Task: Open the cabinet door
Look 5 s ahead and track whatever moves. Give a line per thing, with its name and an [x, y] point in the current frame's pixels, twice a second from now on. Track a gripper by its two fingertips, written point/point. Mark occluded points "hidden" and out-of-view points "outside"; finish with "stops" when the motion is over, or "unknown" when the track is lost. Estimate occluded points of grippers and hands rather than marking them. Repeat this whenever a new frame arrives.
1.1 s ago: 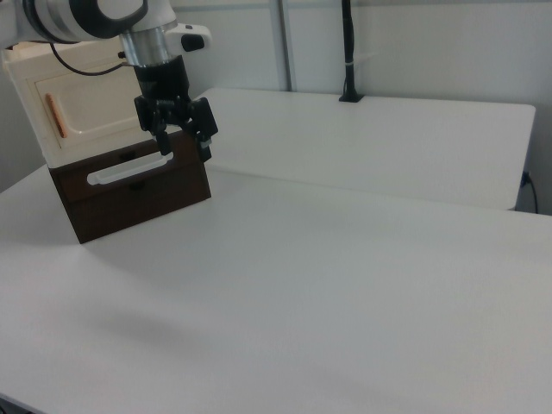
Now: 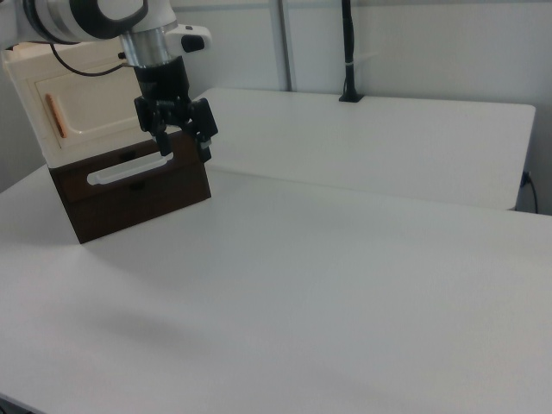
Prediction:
cream cabinet door with orange handle: [107, 99] [107, 99] [107, 99] [107, 99] [107, 99] [107, 99] [107, 99] [107, 99] [109, 100] [122, 104] [143, 108]
gripper: [206, 161]/[170, 155] [165, 140]/[126, 135] [102, 114]/[59, 112] [90, 102]/[49, 108] [73, 104]/[39, 111] [59, 106]/[34, 112] [57, 106]/[41, 110] [54, 106]/[48, 107] [55, 106]/[49, 108] [81, 119]/[74, 120] [123, 100]/[84, 103]

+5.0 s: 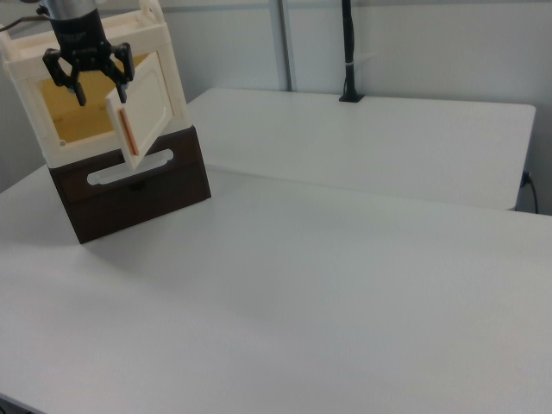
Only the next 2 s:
cream cabinet door with orange handle: [142, 108] [162, 108] [178, 105] [193, 100] [202, 96]
gripper: [123, 101]/[86, 104] [115, 89]/[67, 93] [146, 97]/[102, 101] [188, 97]/[144, 99] [205, 124]/[162, 124]

